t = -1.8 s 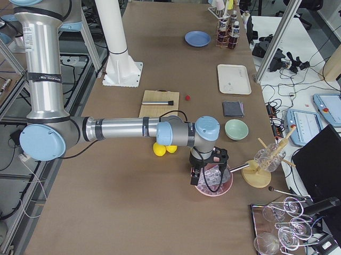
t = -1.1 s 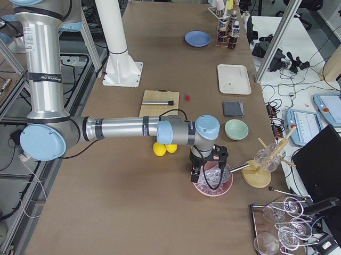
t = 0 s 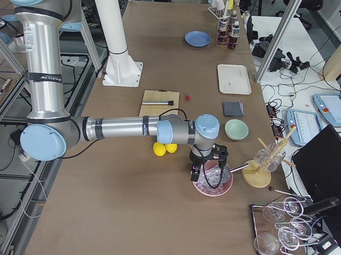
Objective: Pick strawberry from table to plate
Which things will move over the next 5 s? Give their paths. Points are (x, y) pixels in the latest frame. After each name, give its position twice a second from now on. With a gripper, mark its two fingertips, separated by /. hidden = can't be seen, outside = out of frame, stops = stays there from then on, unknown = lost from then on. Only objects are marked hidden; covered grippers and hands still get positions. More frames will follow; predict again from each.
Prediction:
blue plate: (198, 39) (198, 39) (198, 39) (198, 39) (198, 39) (198, 39) (198, 39) (198, 39) (201, 40) (202, 45) (199, 56)
robot's left gripper: outside outside outside outside/(193, 2) (196, 13)/(195, 15) (198, 27)/(198, 30) (198, 32)/(197, 35) (197, 34)/(197, 36) (198, 35)/(198, 35) (198, 40)/(198, 40) (196, 55)/(196, 55)
robot's right gripper: (196, 161)/(194, 179) (196, 161)/(194, 179) (196, 161)/(194, 179) (196, 156)/(194, 174) (195, 153)/(193, 170) (195, 151)/(193, 168) (195, 147)/(193, 164) (195, 144)/(193, 161) (195, 140)/(193, 156) (196, 136)/(194, 152) (196, 133)/(195, 149)

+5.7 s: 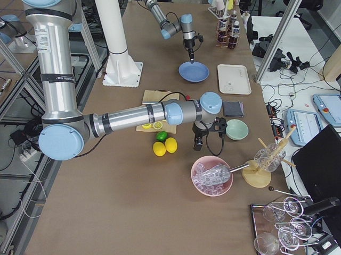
red strawberry: (188, 98) (188, 98) (188, 98) (188, 98) hidden hidden hidden (188, 93) (192, 78) (195, 71) (195, 73)
robot's left gripper: (190, 64)/(190, 64) (191, 62)/(191, 63) (197, 44)/(197, 47) (201, 22)/(201, 25) (201, 13)/(200, 16) (200, 12)/(199, 15) (200, 12)/(199, 15) (200, 12)/(199, 15) (199, 11)/(198, 15) (197, 10)/(196, 13) (197, 10)/(196, 13)
robot's right gripper: (196, 132)/(196, 148) (204, 121)/(206, 137) (206, 106)/(211, 120) (198, 94)/(201, 107) (190, 92)/(190, 102) (188, 93)/(188, 103) (187, 96)/(187, 103) (188, 91)/(188, 95) (192, 74)/(192, 78) (196, 69)/(196, 72) (194, 73)/(195, 76)

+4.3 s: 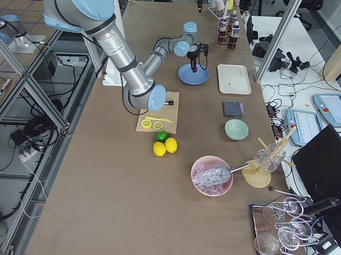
robot's left gripper: (198, 10)/(197, 14) (197, 10)/(196, 13) (197, 9)/(196, 13) (197, 9)/(196, 13) (197, 9)/(196, 13) (197, 7)/(196, 10) outside/(194, 1) outside stops
robot's right gripper: (194, 69)/(194, 72) (196, 72)/(196, 75) (192, 73)/(192, 76) (191, 74)/(191, 77) (191, 70)/(192, 78) (204, 72)/(205, 81) (217, 84)/(219, 95) (220, 109)/(224, 122) (209, 149)/(214, 165) (193, 174)/(194, 192) (198, 166)/(197, 184)

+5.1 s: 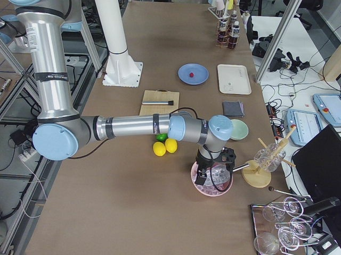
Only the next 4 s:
robot's right gripper: (198, 165)/(197, 183) (198, 164)/(197, 182) (198, 163)/(198, 180) (196, 163)/(196, 180) (196, 162)/(196, 179) (196, 159)/(197, 176) stops

